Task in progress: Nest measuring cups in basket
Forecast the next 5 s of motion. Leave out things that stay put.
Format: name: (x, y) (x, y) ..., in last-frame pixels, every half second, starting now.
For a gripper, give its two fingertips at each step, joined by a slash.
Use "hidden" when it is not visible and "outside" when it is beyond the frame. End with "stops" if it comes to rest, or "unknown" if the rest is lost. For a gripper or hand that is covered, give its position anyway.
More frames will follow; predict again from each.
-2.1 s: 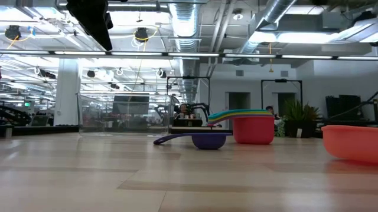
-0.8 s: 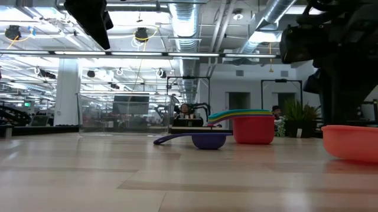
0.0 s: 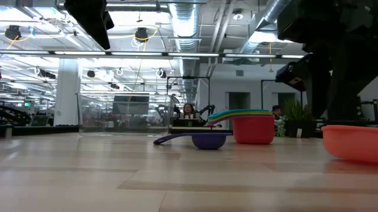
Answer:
orange measuring cup: (361, 144) (361, 144) (324, 115) (287, 86) (262, 69) (261, 88) (256, 91) (248, 99) (251, 112) stops
robot's left gripper: (107, 49)/(107, 49) (108, 49)/(108, 49) (108, 49)/(108, 49) (110, 49)/(110, 49) (113, 50)/(113, 50) (118, 50)/(118, 50) stops
robot's right gripper: (335, 110)/(316, 116) (346, 134)/(323, 135) (317, 152)/(312, 152) (275, 123)/(276, 124) (254, 79)/(255, 79) (268, 97)/(269, 97) (262, 100)/(263, 100) (253, 97)/(261, 101) (251, 95)/(267, 103) (237, 77)/(252, 89) (276, 95)/(281, 100)

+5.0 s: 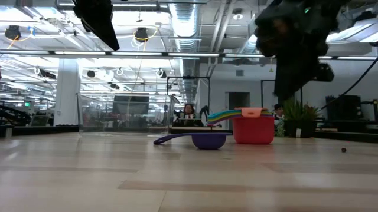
small dark purple measuring cup: (201, 140) (201, 140) (201, 140) (201, 140) (201, 140) (201, 140) (202, 139) (202, 139) (204, 137) (217, 111) (238, 77)
robot's left gripper: (117, 50)/(117, 50) (118, 50)/(118, 50) (117, 50)/(117, 50) (114, 50)/(114, 50) (132, 46)/(132, 46) (113, 52)/(113, 52) stops
robot's right gripper: (276, 95)/(281, 100) (270, 123)/(271, 123) (233, 110)/(234, 111) (222, 83)/(223, 84) (225, 94)/(225, 97) (202, 87)/(203, 96) (203, 114)/(202, 119) (208, 139)/(207, 140) (214, 152)/(214, 151) (221, 109)/(220, 109) (259, 73)/(258, 73)

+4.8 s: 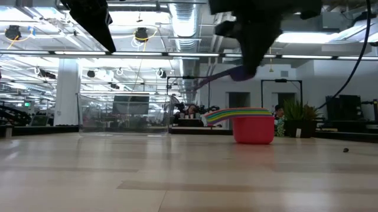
small dark purple measuring cup: (236, 74) (241, 82) (246, 80) (247, 86) (247, 96) (247, 102) (246, 107) (246, 112) stops
robot's left gripper: (114, 53)/(114, 53) (115, 53)/(115, 53) (119, 50)/(119, 50) (119, 50)/(119, 50) (119, 53)/(119, 53) (120, 60)/(120, 60) stops
robot's right gripper: (248, 77)/(248, 77) (258, 77)/(257, 78) (259, 82)/(259, 82) (267, 83)/(267, 83) (262, 96)/(261, 96) (271, 112)/(265, 111) (271, 105)/(265, 104) (269, 96)/(264, 95) (231, 76)/(229, 76) (213, 105)/(212, 104) (216, 113)/(215, 112)

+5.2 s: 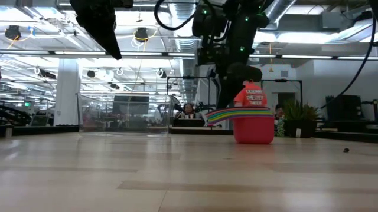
orange measuring cup: (246, 115) (246, 115) (246, 115) (246, 115) (246, 115) (246, 115) (246, 115) (246, 115) (223, 114) (173, 110) (152, 110)
small dark purple measuring cup: (246, 112) (246, 112) (246, 112) (246, 112) (246, 112) (246, 112) (246, 112) (246, 112) (222, 110) (173, 107) (152, 106)
red measuring cup with nested colorful cups: (249, 125) (249, 125) (249, 125) (249, 125) (249, 125) (249, 125) (249, 125) (249, 125) (225, 125) (176, 123) (155, 123)
robot's left gripper: (119, 60)/(119, 60) (120, 59)/(120, 59) (119, 60)/(119, 60) (119, 59)/(119, 59) (135, 50)/(135, 50) (157, 35)/(157, 35) (115, 31)/(115, 31) (110, 25)/(110, 25) stops
robot's right gripper: (218, 113)/(218, 112) (212, 86)/(212, 86) (268, 42)/(268, 43) (291, 34)/(294, 36) (276, 37)/(279, 39) (284, 59)/(285, 59) (292, 114)/(292, 114) (270, 123)/(270, 123) (246, 129)/(246, 129) (201, 123)/(201, 123) (197, 106)/(198, 106)

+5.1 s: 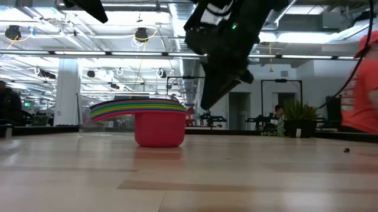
orange measuring cup: (149, 110) (149, 110) (133, 110) (133, 110) (133, 110) (133, 110) (133, 110) (132, 110) (136, 110) stops
small dark purple measuring cup: (149, 105) (149, 105) (133, 105) (133, 105) (133, 105) (133, 105) (133, 105) (132, 106) (136, 107) stops
red measuring cup with nested colorful cups: (152, 123) (152, 123) (136, 122) (136, 122) (136, 122) (136, 122) (136, 122) (134, 123) (138, 123) stops
robot's left gripper: (106, 23)/(106, 23) (107, 22)/(107, 22) (107, 22)/(107, 22) (106, 22)/(106, 22) (103, 50)/(103, 50) (140, 85)/(139, 83) (138, 124)/(138, 124) (103, 122)/(103, 122) (106, 104)/(106, 104) (96, 73)/(96, 73) (108, 106)/(108, 106)
robot's right gripper: (202, 107)/(202, 107) (194, 124)/(194, 124) (174, 111)/(174, 111) (215, 77)/(215, 77) (314, 18)/(315, 19) (339, 38)/(340, 38) stops

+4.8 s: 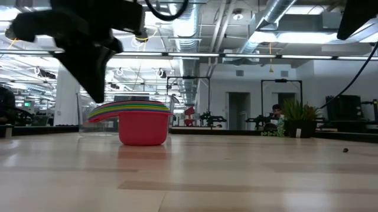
robot's left gripper: (100, 102)/(100, 102) (99, 117)/(99, 117) (112, 115)/(112, 115) (105, 57)/(105, 57) (100, 48)/(97, 46) (125, 53)/(104, 45) (157, 45)/(144, 51) outside (84, 62)/(62, 70) (120, 56)/(111, 68) (120, 63)/(105, 74)

